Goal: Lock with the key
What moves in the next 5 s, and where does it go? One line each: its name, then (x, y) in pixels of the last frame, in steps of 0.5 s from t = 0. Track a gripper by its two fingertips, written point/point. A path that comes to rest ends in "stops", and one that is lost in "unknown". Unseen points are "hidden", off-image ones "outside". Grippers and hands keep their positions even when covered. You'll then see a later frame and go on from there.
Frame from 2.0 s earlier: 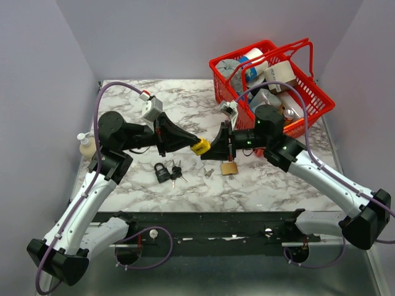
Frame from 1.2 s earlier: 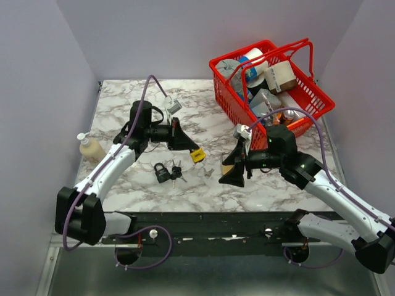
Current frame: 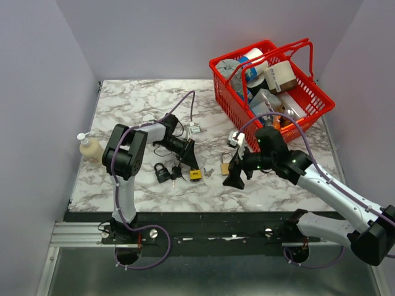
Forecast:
large brass padlock: (229, 166) (229, 166) (229, 166) (229, 166) (229, 166) (229, 166) (227, 165) (220, 162) (222, 159) stops
robot's left gripper: (198, 167)/(199, 168) (192, 145)/(197, 151) (180, 125)/(190, 134) (176, 127)/(186, 135) (175, 126)/(186, 134) (174, 125)/(185, 133) (172, 127)/(183, 133) (172, 127)/(183, 131) (187, 139)/(193, 144) (200, 146)/(205, 152) (205, 149)/(210, 154)
robot's right gripper: (223, 183)/(229, 164) (224, 173)/(236, 158) (217, 172)/(235, 163) (219, 172)/(238, 166) (223, 173)/(241, 168) (223, 172)/(237, 169) (224, 171)/(237, 165) (223, 171)/(230, 157) (228, 163)/(231, 145) (226, 162)/(228, 144) (226, 162)/(227, 144)

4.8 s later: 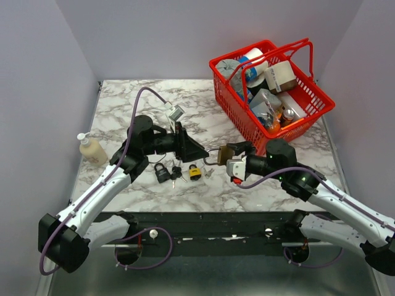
large brass padlock: (221, 155) (219, 160) (217, 164) (215, 169) (215, 160) (215, 158) (214, 158) (216, 159) (216, 150) (219, 155) (218, 162)
small silver key: hidden hidden hidden (228, 174) (230, 165) hidden hidden hidden hidden hidden hidden
robot's left gripper: (205, 148)/(209, 154) (209, 149)/(213, 153) (213, 153)/(213, 153) (210, 159)/(210, 159) (210, 154)/(210, 154) (209, 153)/(209, 154) (203, 151)/(201, 168) (205, 144)/(205, 161) (206, 171)/(205, 176) (194, 151)/(195, 167) (194, 149)/(195, 163)
robot's right gripper: (226, 163)/(226, 145) (225, 161)/(225, 143) (224, 160)/(225, 141) (224, 165)/(229, 138) (222, 176)/(223, 150) (219, 165)/(219, 161) (221, 165)/(221, 161) (224, 164)/(224, 160) (221, 156)/(221, 152) (224, 156)/(224, 152) (225, 165)/(225, 161)

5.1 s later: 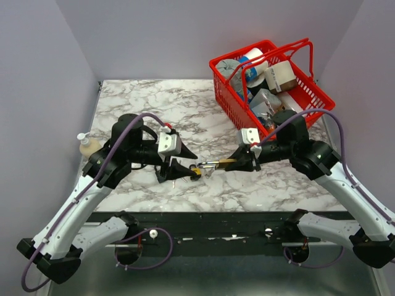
large brass padlock: (218, 163) (218, 163) (219, 163) (219, 163) (220, 165) (218, 162) (212, 148) (212, 145) (209, 143) stops
robot's left gripper: (198, 158)/(197, 173) (199, 159)/(200, 170) (204, 167)/(204, 167) (206, 167)/(206, 167) (210, 167)/(210, 167) (214, 161)/(214, 161) (207, 139)/(209, 146) (205, 138)/(206, 142) (206, 136)/(206, 136) (202, 135)/(202, 135) (200, 133)/(200, 133)
robot's right gripper: (225, 167)/(224, 163) (224, 167)/(223, 163) (224, 165)/(224, 161) (224, 167)/(223, 163) (223, 168)/(222, 164) (223, 168)/(222, 165) (215, 156)/(215, 153) (215, 152)/(215, 149) (214, 155)/(213, 147) (216, 156)/(216, 151) (216, 154)/(216, 154)

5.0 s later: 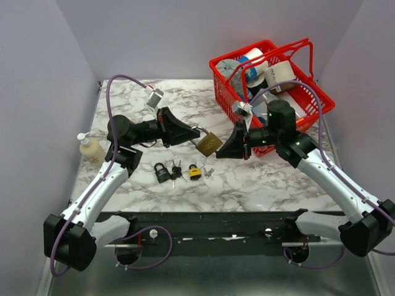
large brass padlock: (207, 142) (201, 137) (219, 164) (230, 166) (227, 171) stops
small silver key: (216, 152) (229, 151) (238, 150) (240, 152) (240, 155) (240, 157) (240, 157) (239, 157) (239, 153) stops
robot's left gripper: (200, 132)/(200, 132) (190, 120)/(190, 120) (222, 163)/(222, 163) (229, 157)/(229, 157) (227, 162)/(227, 162) (226, 164)/(227, 164) (222, 156)/(229, 157) (212, 134)/(215, 139) (223, 143)/(222, 149) (236, 146)/(235, 148) (238, 147)/(238, 148)
robot's right gripper: (217, 154)/(217, 154) (229, 159)/(229, 159) (240, 152)/(240, 152) (242, 156)/(242, 156) (242, 159)/(242, 159) (242, 160)/(242, 160) (242, 161)/(242, 161) (241, 160)/(241, 160) (239, 157)/(239, 157) (238, 154)/(238, 154) (237, 154)/(237, 154)

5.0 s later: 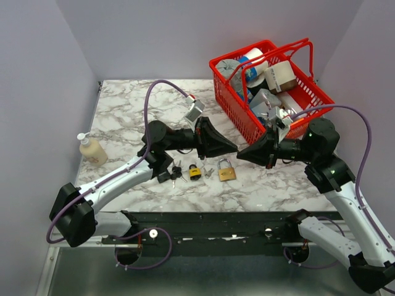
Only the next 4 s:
small silver key: (238, 151) (237, 152) (239, 160) (241, 168) (242, 174) stops
robot's left gripper: (238, 147)/(238, 147) (235, 145)/(235, 145) (236, 167)/(236, 167) (242, 166)/(242, 166) (241, 170)/(241, 170) (241, 170)/(241, 170) (239, 165)/(243, 164) (214, 131)/(224, 134) (140, 109)/(159, 112)
robot's right gripper: (237, 154)/(237, 154) (237, 159)/(243, 140) (249, 160)/(260, 139) (251, 160)/(263, 140) (251, 162)/(263, 143) (251, 163)/(263, 143) (250, 162)/(263, 143) (250, 159)/(263, 141) (258, 145)/(277, 135)

